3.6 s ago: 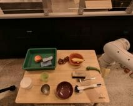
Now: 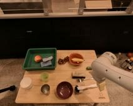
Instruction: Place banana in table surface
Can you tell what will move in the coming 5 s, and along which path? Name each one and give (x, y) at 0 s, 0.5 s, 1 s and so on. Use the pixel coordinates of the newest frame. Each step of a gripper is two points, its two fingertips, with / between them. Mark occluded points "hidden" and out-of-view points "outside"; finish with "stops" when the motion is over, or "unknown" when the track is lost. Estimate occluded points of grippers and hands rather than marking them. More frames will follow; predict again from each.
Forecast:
robot's right gripper: (101, 91)/(90, 75) (98, 86)/(90, 71) (92, 77)/(88, 63) (89, 73)/(87, 59) (87, 70)/(87, 56) (86, 70)/(85, 57) (85, 69)/(85, 56) (84, 70)/(83, 57) (82, 70)/(82, 58) (81, 70)/(80, 58) (81, 70)/(80, 59)

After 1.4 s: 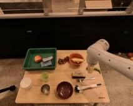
robot's right gripper: (89, 74)/(87, 59) (87, 71)/(87, 57) (86, 70)/(85, 56) (85, 69)/(85, 56) (84, 70)/(83, 57) (83, 70)/(82, 58) (81, 70)/(81, 58) (81, 70)/(80, 59) (81, 70)/(80, 59) (81, 70)/(81, 60) (81, 70)/(81, 60)

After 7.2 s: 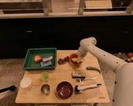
yellow banana: (78, 60) (78, 60) (78, 60) (78, 60) (78, 60) (78, 60) (77, 60) (78, 59) (78, 57) (79, 55) (80, 54)
robot's right gripper: (78, 64)/(77, 55) (77, 65)/(77, 55) (77, 65)/(77, 56) (77, 64)/(77, 57) (77, 64)/(77, 57) (77, 65)/(77, 58) (77, 62)/(77, 61) (77, 60)/(77, 60) (78, 58)/(78, 57) (79, 57)/(79, 56) (79, 55)/(78, 55)

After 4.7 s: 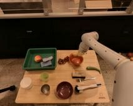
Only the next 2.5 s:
yellow banana: (79, 54) (80, 54) (80, 54) (81, 55) (81, 56) (80, 57)
robot's right gripper: (79, 56)/(79, 55) (79, 56)/(79, 55) (80, 57)/(80, 55) (81, 58)/(80, 57) (80, 58)/(80, 57) (80, 59)/(80, 58)

